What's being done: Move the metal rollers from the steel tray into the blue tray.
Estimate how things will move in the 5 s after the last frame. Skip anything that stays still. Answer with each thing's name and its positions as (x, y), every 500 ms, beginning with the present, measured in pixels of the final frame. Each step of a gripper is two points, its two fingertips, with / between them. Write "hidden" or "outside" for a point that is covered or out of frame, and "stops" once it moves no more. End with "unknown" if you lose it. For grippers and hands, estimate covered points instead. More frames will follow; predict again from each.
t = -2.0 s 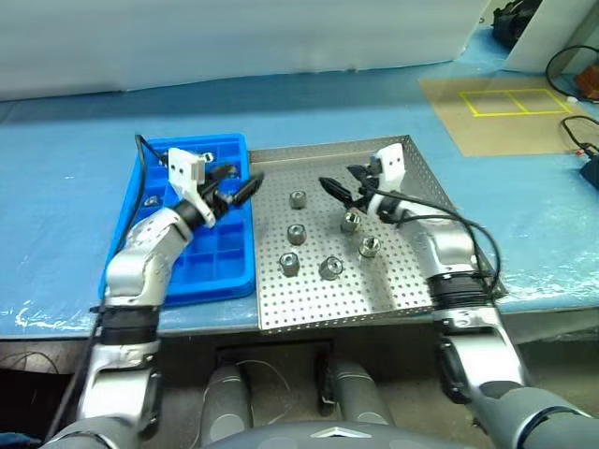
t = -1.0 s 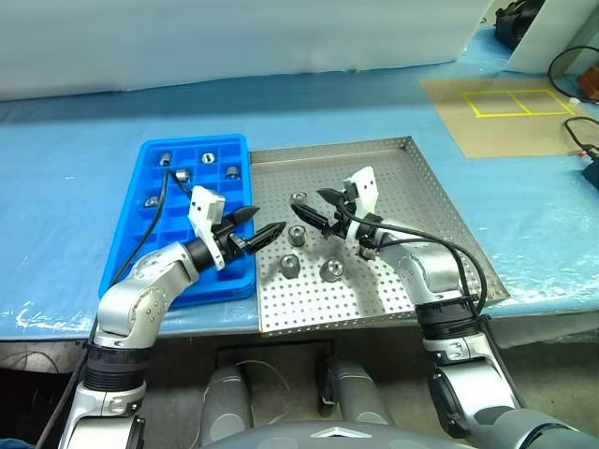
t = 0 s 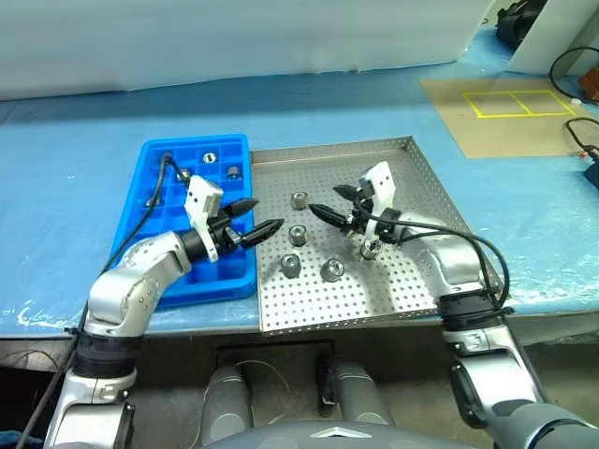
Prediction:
metal roller: (298, 235) (297, 235) (295, 235) (287, 236) (278, 236) (274, 231) (249, 204) (164, 209) (138, 227) (146, 241) hidden
metal roller: (290, 266) (290, 266) (288, 266) (281, 267) (273, 268) (271, 268) (272, 269) (288, 267) (297, 266) stops
metal roller: (332, 270) (332, 270) (330, 270) (323, 269) (315, 268) (314, 268) (314, 269) (330, 271) (339, 272) stops
metal roller: (299, 200) (299, 200) (296, 200) (288, 201) hidden hidden (275, 202) hidden hidden hidden hidden
metal roller: (371, 249) (370, 248) (368, 248) (360, 246) (351, 244) (349, 243) (351, 244) (367, 249) hidden (373, 252) (374, 251)
metal roller: (352, 224) (351, 224) (349, 224) (340, 222) (331, 220) (329, 220) (330, 221) hidden hidden (356, 226) (355, 226)
left gripper: (259, 200)/(285, 220) (275, 199)/(294, 223) (300, 210)/(310, 240) (300, 218)/(304, 250) (291, 225)/(293, 250) (287, 223)/(288, 243) (264, 195)/(267, 215) (175, 195)/(185, 214) (146, 216)/(159, 232) (141, 212)/(172, 235) (188, 191)/(218, 218)
right gripper: (332, 188)/(308, 206) (352, 183)/(326, 200) (363, 186)/(334, 202) (366, 189)/(337, 204) (364, 190)/(335, 204) (362, 190)/(333, 203) (329, 169)/(302, 188) (256, 171)/(238, 200) (256, 174)/(239, 202) (267, 173)/(248, 201) (282, 173)/(263, 199)

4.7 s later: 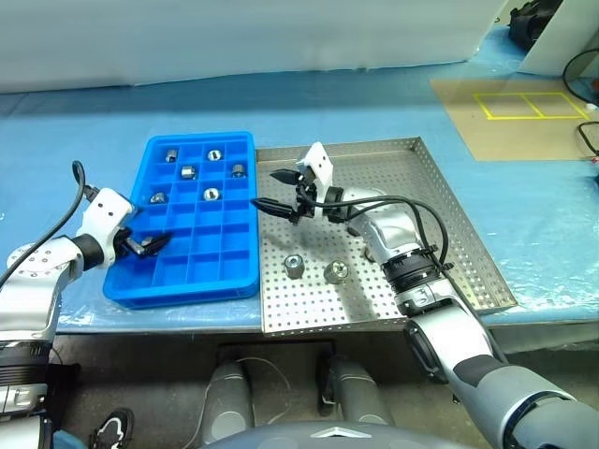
metal roller: (148, 244) hidden hidden hidden hidden hidden hidden hidden (113, 268) (159, 240) (161, 239)
metal roller: (294, 267) (293, 266) (289, 266) (285, 266) (281, 266) (274, 264) (268, 262) (250, 241) (221, 208) (168, 200) (177, 199)
metal roller: (336, 272) (335, 272) (331, 270) (327, 268) (322, 268) (315, 267) (308, 267) (307, 267) (312, 268) (343, 272) (343, 272)
metal roller: hidden hidden (298, 199) (292, 200) (286, 201) (277, 202) (268, 203) (267, 202) (272, 201) (312, 200) (312, 200)
metal roller: (373, 252) (374, 250) (371, 248) (365, 246) (359, 245) (350, 243) (341, 241) (341, 241) (347, 241) (382, 253) (383, 253)
metal roller: (356, 226) (355, 226) (351, 224) (347, 222) (340, 221) (331, 220) (322, 219) (321, 219) (327, 220) (364, 227) (364, 227)
left gripper: (138, 210)/(172, 234) (222, 178)/(249, 207) (279, 179)/(296, 211) (292, 214)/(299, 249) (292, 230)/(292, 264) (283, 238)/(280, 271) (274, 246)/(268, 277) (253, 229)/(253, 255) (223, 196)/(229, 220) (168, 191)/(183, 208) (173, 192)/(190, 206)
right gripper: (269, 173)/(250, 201) (290, 172)/(271, 198) (318, 185)/(299, 210) (365, 192)/(342, 214) (386, 190)/(359, 209) (384, 192)/(356, 210) (381, 195)/(353, 212) (360, 188)/(333, 207) (326, 176)/(303, 199) (288, 181)/(271, 208) (290, 182)/(272, 209)

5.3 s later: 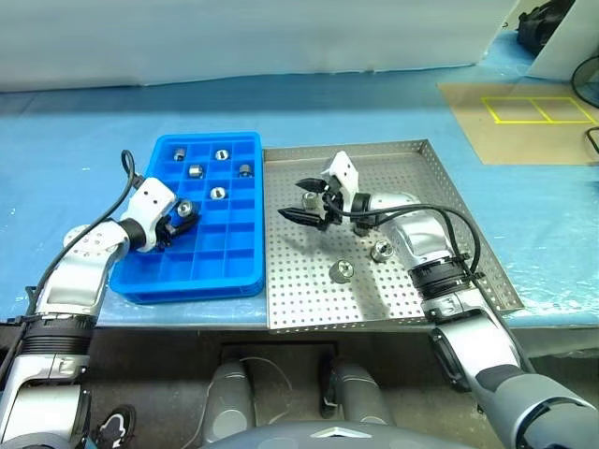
metal roller: hidden (157, 240) hidden (113, 268) (110, 272) (104, 277) (105, 275) (115, 268) (125, 261) hidden (153, 241)
metal roller: (185, 209) (187, 216) hidden (142, 239) (138, 241) (132, 245) (133, 245) hidden hidden (187, 217) (182, 219)
metal roller: (342, 271) (340, 271) (331, 269) (315, 267) (309, 267) (305, 265) (303, 259) (260, 243) (217, 228) (176, 229) (177, 256)
metal roller: (310, 200) (308, 200) (296, 200) (276, 200) (268, 201) (263, 202) (265, 202) (274, 201) (284, 200) (304, 201) (307, 201)
metal roller: (382, 252) (381, 251) (369, 247) (350, 242) (344, 240) (340, 239) (340, 240) (349, 242) (357, 245) (377, 250) (379, 251)
metal roller: (362, 226) (361, 226) (350, 223) (330, 219) (323, 218) (318, 218) (319, 218) (328, 219) (337, 220) hidden hidden
left gripper: (181, 201)/(198, 217) (214, 185)/(237, 211) (286, 193)/(297, 225) (311, 228)/(311, 263) (316, 245)/(316, 279) (316, 249)/(318, 281) (310, 247)/(314, 274) (267, 233)/(273, 255) (223, 218)/(232, 237) (179, 220)/(194, 234) (178, 248)/(193, 263)
right gripper: (295, 183)/(277, 210) (311, 179)/(292, 204) (348, 175)/(323, 196) (386, 188)/(355, 199) (395, 190)/(361, 200) (393, 191)/(360, 202) (390, 193)/(358, 205) (365, 196)/(339, 213) (340, 198)/(320, 221) (318, 197)/(303, 223) (314, 198)/(299, 224)

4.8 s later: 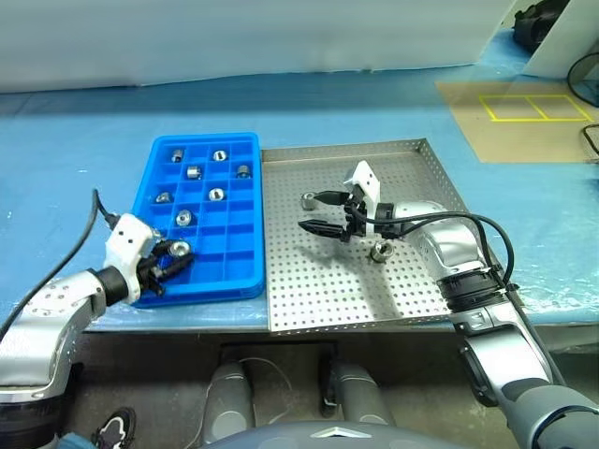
metal roller: (183, 218) (180, 220) (179, 221) (182, 219) (179, 220) hidden hidden hidden hidden (170, 222) (173, 220)
metal roller: (179, 250) (174, 265) (172, 268) (173, 270) (171, 271) (166, 274) (163, 276) (161, 277) (160, 277) (162, 276) (166, 273)
metal roller: (309, 201) (305, 201) (304, 201) (306, 200) (304, 200) (300, 200) (297, 201) (297, 204) (297, 202) (266, 196) (235, 199)
left gripper: (178, 242)/(194, 256) (178, 256)/(191, 272) (175, 258)/(187, 274) (183, 227)/(206, 249) (254, 203)/(276, 228) (250, 194)/(273, 217) (246, 192)/(269, 213) (244, 194)/(268, 216) (242, 198)/(265, 222) (205, 198)/(230, 223) (172, 199)/(201, 223)
right gripper: (313, 196)/(298, 223) (317, 200)/(301, 227) (317, 201)/(301, 228) (320, 203)/(304, 230) (328, 195)/(312, 221) (302, 191)/(280, 207) (291, 191)/(267, 202) (291, 193)/(273, 201) (290, 188)/(276, 197) (254, 184)/(244, 199) (222, 190)/(214, 208)

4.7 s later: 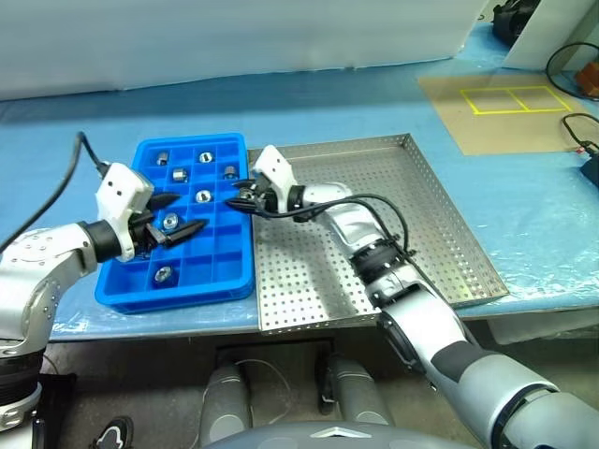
metal roller: (170, 222) (175, 219) (179, 217) (179, 216) (182, 215) (183, 215) (183, 215) (174, 220) stops
metal roller: (164, 274) (167, 272) (171, 269) (171, 268) (172, 267) (172, 267) (175, 266) hidden hidden hidden (165, 273)
metal roller: (246, 195) (228, 201) (210, 208) (205, 211) (224, 207) (237, 210) (242, 213) (235, 213) hidden hidden hidden
metal roller: hidden hidden hidden hidden hidden hidden hidden (370, 248) (365, 249) (361, 239) (360, 236)
metal roller: hidden hidden hidden hidden (360, 224) (360, 224) hidden (352, 222) (349, 222) stops
left gripper: (181, 195)/(208, 222) (167, 202)/(197, 224) (153, 208)/(186, 226) (155, 211)/(187, 229) (166, 211)/(196, 231) (173, 210)/(203, 230) (197, 208)/(224, 230) (246, 216)/(269, 239) (251, 214)/(272, 238) (250, 215)/(271, 239) (245, 215)/(267, 239)
right gripper: (231, 184)/(224, 202) (215, 194)/(207, 211) (200, 203)/(191, 221) (192, 206)/(185, 223) (211, 196)/(201, 213) (221, 189)/(204, 208) (246, 162)/(229, 189) (359, 205)/(346, 230) (378, 235)/(364, 254) (369, 239)/(360, 246) (372, 242)/(367, 247)

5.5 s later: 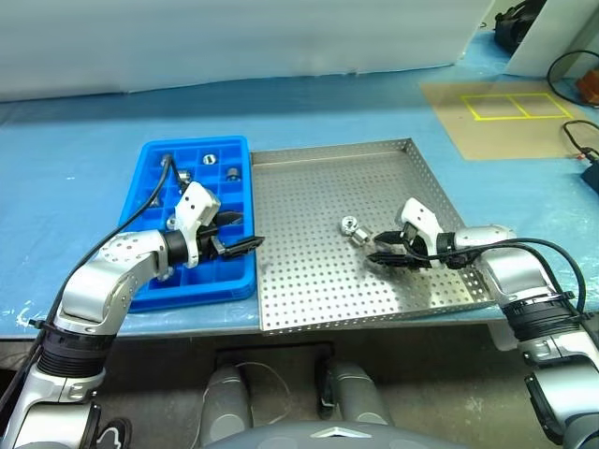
metal roller: (361, 236) (359, 231) (352, 220) (342, 210) (337, 210) (333, 210) (324, 216) (324, 215) (315, 209) (309, 201) (313, 197)
metal roller: (349, 225) (346, 223) (338, 218) (328, 217) (326, 219) (323, 222) (316, 227) (315, 227) (314, 221) (318, 213) (319, 209)
right gripper: (373, 239)/(366, 256) (367, 234)/(358, 256) (361, 213)/(345, 241) (346, 199)/(325, 224) (335, 197)/(314, 219) (325, 195)/(303, 214) (343, 197)/(324, 215) (327, 221)/(313, 247) (319, 214)/(302, 240) (316, 202)/(298, 223) (324, 199)/(308, 214)

